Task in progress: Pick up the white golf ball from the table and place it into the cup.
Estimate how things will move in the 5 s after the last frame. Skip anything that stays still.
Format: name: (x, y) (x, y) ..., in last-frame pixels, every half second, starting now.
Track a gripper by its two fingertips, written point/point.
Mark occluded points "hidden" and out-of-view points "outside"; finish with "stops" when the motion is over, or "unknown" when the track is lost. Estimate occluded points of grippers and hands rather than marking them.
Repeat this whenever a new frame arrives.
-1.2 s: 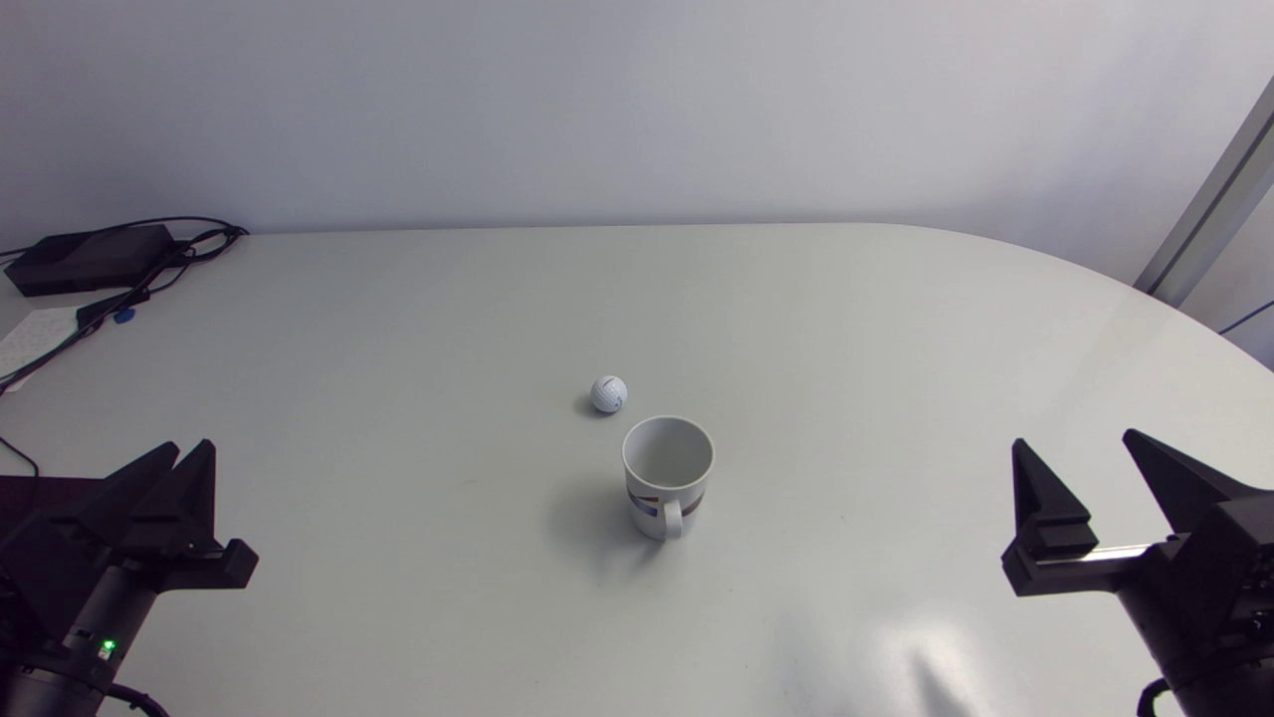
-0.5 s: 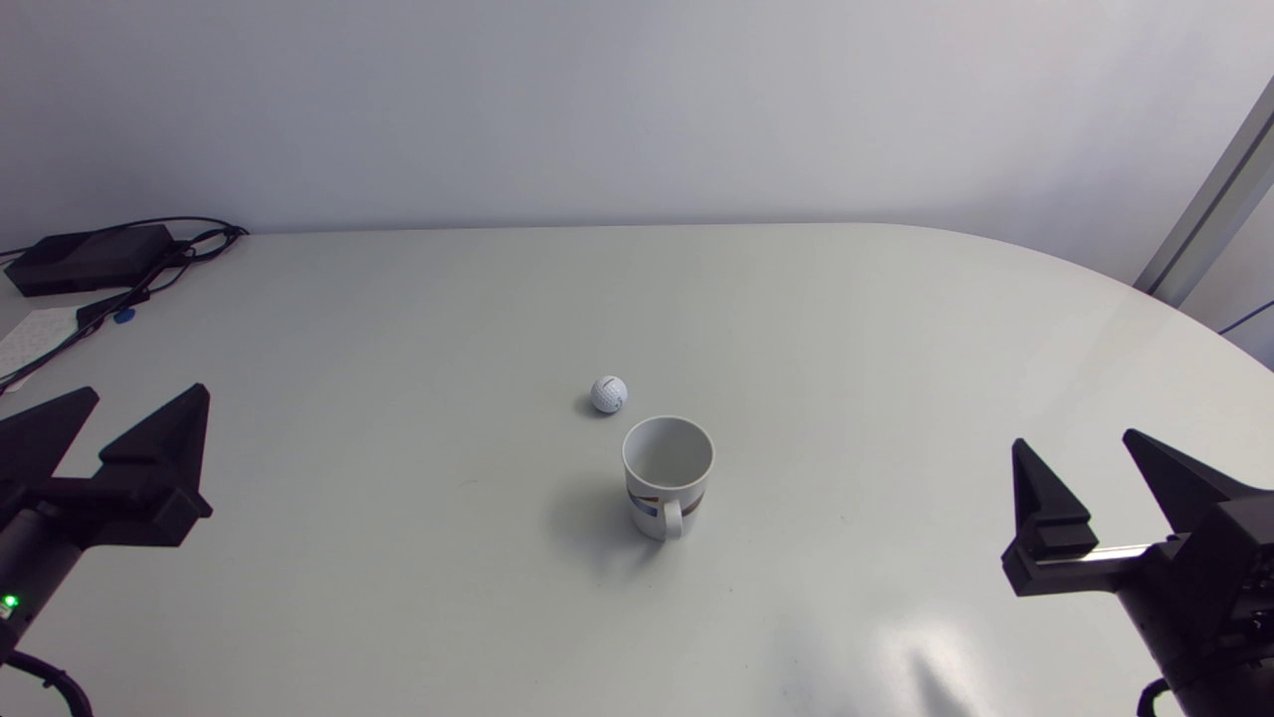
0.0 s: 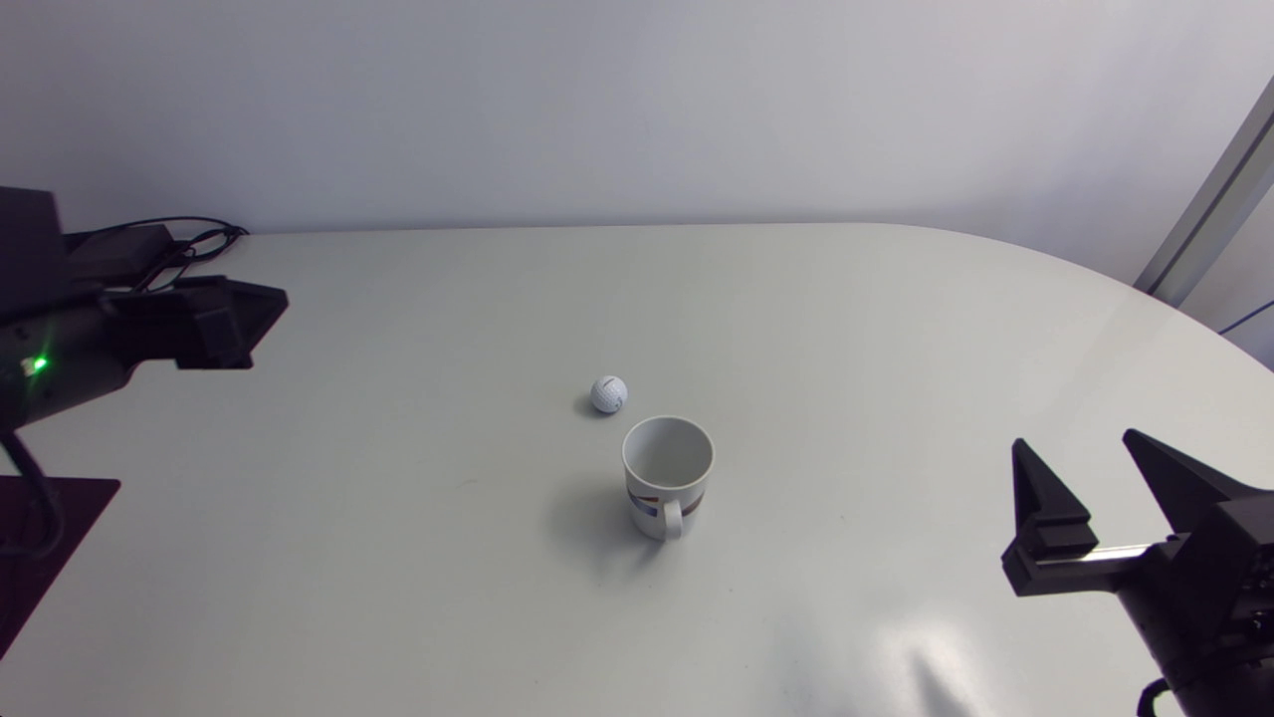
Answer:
robot's left gripper: (194, 314)/(292, 310) (352, 329)/(422, 352) (445, 369)/(492, 408) (514, 390)/(550, 434) (557, 372)/(589, 415) (584, 365)/(616, 408) (595, 384)/(624, 427) (602, 381)/(631, 423) (603, 390)/(627, 426) (608, 396)/(623, 418) (583, 360)/(599, 383)

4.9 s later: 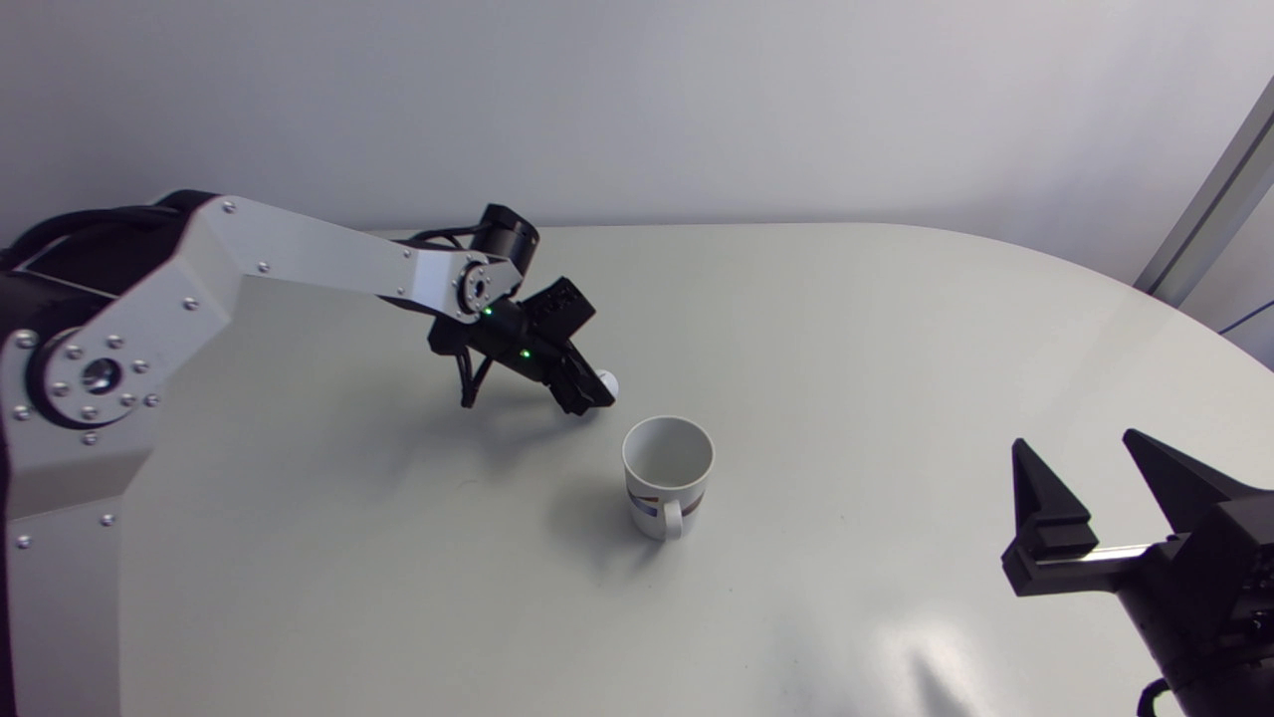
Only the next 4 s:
white golf ball: (599, 386) (616, 396) (634, 406) (648, 430) (661, 445) (671, 450) (675, 470) (672, 489) (671, 492)
robot's left gripper: (598, 386)/(613, 408) (574, 299)/(594, 326) (621, 382)/(640, 416) (650, 421)/(669, 458) (660, 441)/(678, 477) (667, 444)/(685, 482) (659, 427)/(693, 493) (481, 287)/(542, 329) (212, 324)/(308, 333)

